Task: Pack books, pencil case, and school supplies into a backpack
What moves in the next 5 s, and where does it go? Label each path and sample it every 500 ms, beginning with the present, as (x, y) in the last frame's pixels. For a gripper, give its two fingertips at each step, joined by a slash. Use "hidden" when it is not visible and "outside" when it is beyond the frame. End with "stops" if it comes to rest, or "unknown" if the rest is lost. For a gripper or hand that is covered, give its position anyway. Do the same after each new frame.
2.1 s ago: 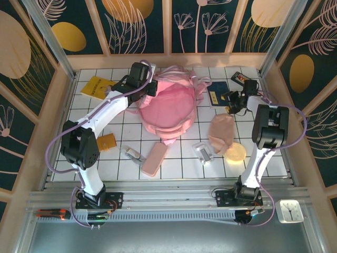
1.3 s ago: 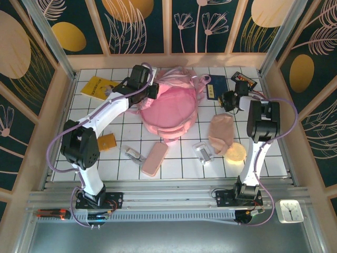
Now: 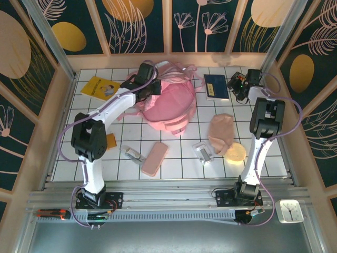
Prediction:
pink backpack: (167, 97) (174, 97) (174, 97) (171, 96) (169, 97) (168, 97) (167, 98) (167, 98) (164, 98) (162, 98) (160, 98)
dark blue book: (216, 87) (212, 86) (208, 87) (212, 87) (212, 87) (212, 87) (212, 87) stops
robot's left gripper: (156, 85)/(157, 85) (171, 89)/(172, 89) (172, 90)/(173, 90) (173, 93)/(174, 93) (169, 95)/(170, 95) (170, 94)/(171, 95) (172, 98)/(173, 98) (172, 99)/(173, 99) (168, 100)/(169, 100) (158, 100)/(158, 100) (158, 101)/(159, 101)
robot's right gripper: (228, 84)/(233, 91) (218, 85)/(223, 90) (212, 89)/(215, 92) (202, 92)/(203, 94) (220, 84)/(225, 89) (217, 86)/(223, 90) (208, 89)/(212, 92) (202, 87)/(204, 90) (206, 78)/(213, 81) (195, 88)/(204, 87) (200, 89)/(209, 87)

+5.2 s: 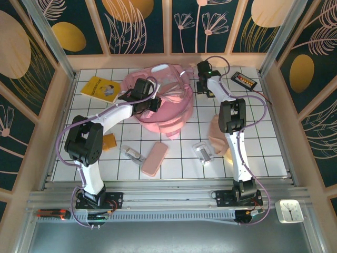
pink backpack: (160, 98) (160, 98) (160, 98) (162, 99) (166, 102) (168, 103) (168, 104) (163, 105) stops
dark blue book: (212, 84) (217, 85) (215, 84) (204, 85) (185, 99) (176, 109) (175, 110) hidden hidden hidden hidden
robot's left gripper: (158, 101)/(159, 101) (158, 101)/(159, 101) (158, 98)/(158, 98) (156, 93)/(157, 93) (160, 92)/(161, 92) (164, 91)/(165, 91) (165, 91)/(166, 91) (130, 91)/(146, 86) (94, 115)/(101, 102) (96, 108)/(100, 98) (99, 102)/(100, 99)
robot's right gripper: (202, 90)/(210, 89) (207, 89)/(207, 89) (213, 82)/(213, 82) (213, 72)/(213, 72) (181, 97)/(181, 97) (163, 88)/(168, 96) (171, 90)/(178, 99) (178, 96)/(187, 104) stops

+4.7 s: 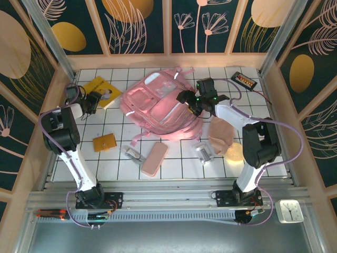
yellow book: (101, 92) (100, 93) (93, 103) (88, 113) (87, 113) (87, 113) (89, 113) (91, 113) (108, 114) (111, 114) (112, 115)
robot's left gripper: (97, 105)/(100, 96) (100, 101)/(100, 100) (95, 97)/(95, 97) (95, 96)/(95, 96) (80, 110)/(93, 99) (67, 98)/(82, 89) (75, 107)/(89, 99) (79, 110)/(91, 103) (96, 115)/(107, 109) (98, 115)/(108, 110) (101, 115)/(109, 110)
robot's right gripper: (177, 98)/(187, 106) (177, 98)/(187, 105) (173, 97)/(183, 104) (149, 95)/(159, 99) (136, 104)/(146, 108) (128, 110)/(137, 114) (124, 107)/(134, 111) (117, 116)/(125, 118) (113, 117)/(121, 119) (116, 119)/(126, 119) (118, 119)/(127, 120)

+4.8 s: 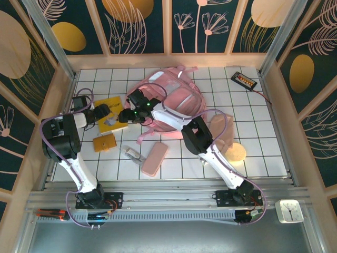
pink backpack: (167, 103) (166, 103) (166, 103) (170, 103) (173, 103) stops
yellow book: (111, 114) (113, 115) (112, 116) (118, 116) (125, 117) (127, 118) (128, 114) (157, 102) (205, 86) (232, 97) (237, 100)
robot's left gripper: (99, 115)/(108, 110) (103, 115)/(110, 110) (104, 115)/(110, 110) (108, 116)/(112, 112) (118, 108)/(118, 108) (119, 113)/(119, 112) (116, 104)/(116, 104) (117, 107)/(117, 107) (120, 88)/(134, 84) (175, 94)/(190, 101) (186, 104)/(197, 111)
robot's right gripper: (120, 120)/(130, 120) (118, 118)/(126, 120) (119, 122)/(123, 125) (120, 122)/(126, 125) (131, 116)/(141, 118) (138, 117)/(148, 119) (141, 116)/(148, 119) (136, 116)/(138, 118) (190, 92)/(192, 93) (232, 105)/(233, 106) (231, 106)/(232, 107)

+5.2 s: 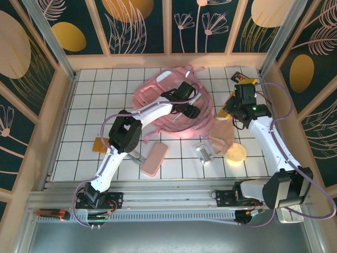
pink backpack: (174, 102) (174, 102) (173, 100) (171, 102) (171, 103) (170, 104) (169, 100) (170, 94) (175, 93) (177, 94) (180, 94)
yellow book: (236, 100) (233, 98) (221, 102) (198, 104) hidden hidden hidden hidden hidden hidden hidden
robot's left gripper: (189, 106)/(197, 112) (192, 108)/(192, 108) (179, 80)/(179, 80) (181, 85)/(181, 85) (182, 85)/(182, 85) (131, 99)/(147, 95) (130, 113)/(142, 105) (143, 110)/(143, 110) (152, 111)/(152, 111) stops
robot's right gripper: (230, 105)/(232, 106) (227, 104)/(228, 105) (216, 106)/(218, 108) (189, 107)/(190, 108) (201, 101)/(212, 110) (194, 123)/(206, 132) (195, 114)/(202, 119) (197, 97)/(206, 102) (180, 127)/(190, 131) (175, 120)/(184, 123) (173, 120)/(180, 123)

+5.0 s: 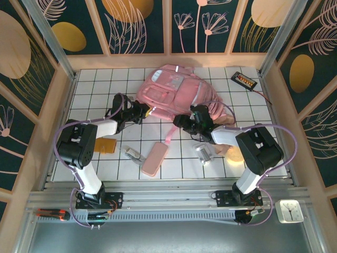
pink backpack: (180, 94) (180, 94) (181, 95) (180, 96) (174, 96) stops
robot's left gripper: (152, 108)/(152, 108) (152, 108)/(152, 108) (152, 109)/(152, 108) (154, 110)/(154, 110) (142, 105)/(142, 105) (141, 104)/(141, 104) (141, 105)/(141, 105) (141, 105)/(141, 104) (142, 105)/(142, 105) (142, 102)/(142, 102) (130, 111)/(137, 99)
robot's right gripper: (173, 120)/(180, 123) (176, 120)/(179, 122) (180, 122)/(180, 122) (192, 126)/(192, 126) (203, 127)/(203, 127) (177, 127)/(186, 130) (177, 126)/(185, 129) (180, 129)/(181, 129) (182, 128)/(183, 129) (186, 125)/(186, 125) (180, 126)/(181, 126)

